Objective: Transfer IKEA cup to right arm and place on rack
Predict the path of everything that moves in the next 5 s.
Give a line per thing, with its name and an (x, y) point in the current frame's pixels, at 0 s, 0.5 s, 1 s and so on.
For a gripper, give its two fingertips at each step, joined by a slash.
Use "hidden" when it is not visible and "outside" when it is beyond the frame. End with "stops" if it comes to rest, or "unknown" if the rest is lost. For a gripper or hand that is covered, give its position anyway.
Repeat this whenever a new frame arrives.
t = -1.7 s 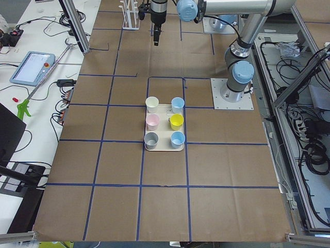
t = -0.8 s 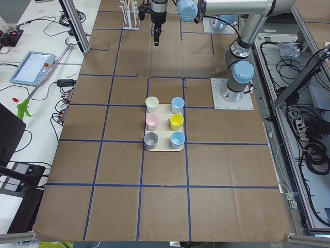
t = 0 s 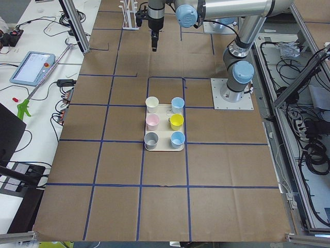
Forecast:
cream cup: (152, 104) (152, 104) (152, 104) (152, 104) (152, 104) (152, 105) (152, 105) (150, 104) (145, 92) (138, 77) (130, 60)
robot's left gripper: (155, 51)/(156, 40) (153, 73)/(154, 61) (153, 85)/(154, 73) (151, 96)/(152, 84) (153, 102)/(153, 90) (155, 103)/(155, 92) (155, 105)/(155, 95) (153, 102)/(153, 101) (147, 90)/(147, 90) (140, 71)/(140, 71) (131, 49)/(131, 48)

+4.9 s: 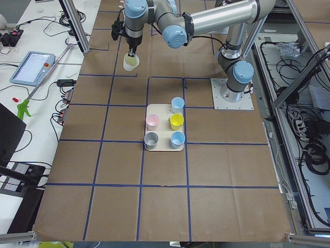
cream cup: (130, 63) (126, 44) (125, 29) (131, 23) (136, 19) (138, 18) stops
robot's left gripper: (132, 52)/(132, 52) (129, 29)/(130, 29) (130, 27)/(131, 26) (138, 19)/(138, 19) (144, 18)/(145, 18) stops
robot's right gripper: outside outside outside/(149, 2) outside/(149, 5) outside/(150, 10) (138, 3)/(146, 15) (137, 7)/(146, 18) (136, 9)/(145, 20) (134, 9)/(142, 21) (134, 11)/(141, 21) (134, 13)/(141, 21)

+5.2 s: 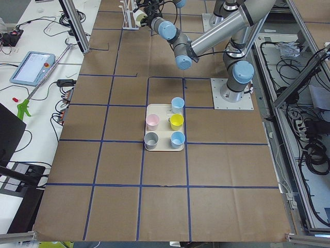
cream cup: (140, 18) (138, 15) (135, 12) (134, 10) hidden hidden hidden hidden hidden (119, 1) (120, 4)
robot's left gripper: (146, 17)/(147, 17) (142, 19)/(150, 14) (136, 25)/(148, 17) (128, 41)/(137, 30) (123, 52)/(127, 40) (134, 47)/(135, 36) (151, 40)/(150, 29) (157, 43)/(157, 32) (168, 62)/(168, 51) (177, 81)/(178, 70) (177, 91)/(178, 79)
robot's right gripper: (134, 13)/(141, 21) (134, 13)/(140, 21) (132, 10)/(138, 18) outside/(129, 6) outside outside outside outside outside outside outside

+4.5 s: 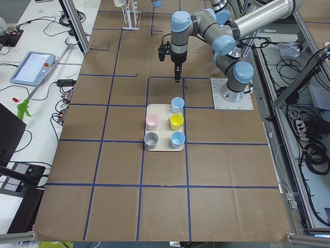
cream cup: (119, 1) (120, 4) (121, 7) (122, 10) stops
light blue cup: (177, 105) (177, 105) (177, 105) (177, 105) (177, 105) (178, 105) (178, 106) (171, 100) (162, 92) (141, 75) (119, 57)
robot's left gripper: (177, 82)/(178, 70) (177, 91)/(178, 79) (177, 98)/(178, 87) (178, 102)/(178, 90) (179, 104)/(179, 92) (179, 104)/(178, 93) (178, 101)/(178, 99) (174, 99)/(174, 99) (164, 88)/(164, 88) (145, 74)/(145, 73) (121, 51)/(121, 51)

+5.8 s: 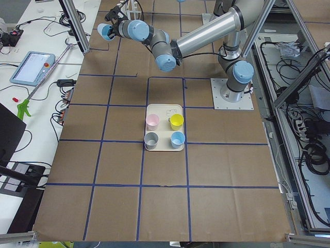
light blue cup: (105, 32) (115, 26) (125, 20) (131, 16) stops
robot's left gripper: (113, 27)/(113, 27) (118, 23)/(119, 23) (132, 16)/(132, 16) (138, 15)/(139, 15) stops
robot's right gripper: outside outside outside outside outside/(144, 7) outside/(146, 10) (137, 1)/(144, 13) (134, 4)/(141, 16) (130, 6)/(137, 17) (126, 7)/(134, 18) (126, 9)/(134, 20)

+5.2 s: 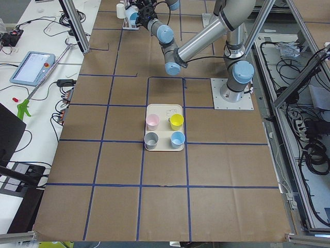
robot's left gripper: (139, 14)/(139, 14) (139, 14)/(139, 14) (138, 14)/(139, 13) (135, 15)/(140, 12) (132, 19)/(144, 11) (128, 28)/(139, 19) (119, 40)/(127, 28) (116, 53)/(119, 41) (130, 50)/(131, 39) (143, 48)/(144, 37) (147, 48)/(148, 38)
robot's right gripper: (126, 10)/(133, 20) (126, 10)/(133, 20) (127, 11)/(132, 19) (127, 11)/(132, 19) (127, 11)/(132, 19) (124, 8)/(130, 16) outside outside outside outside outside

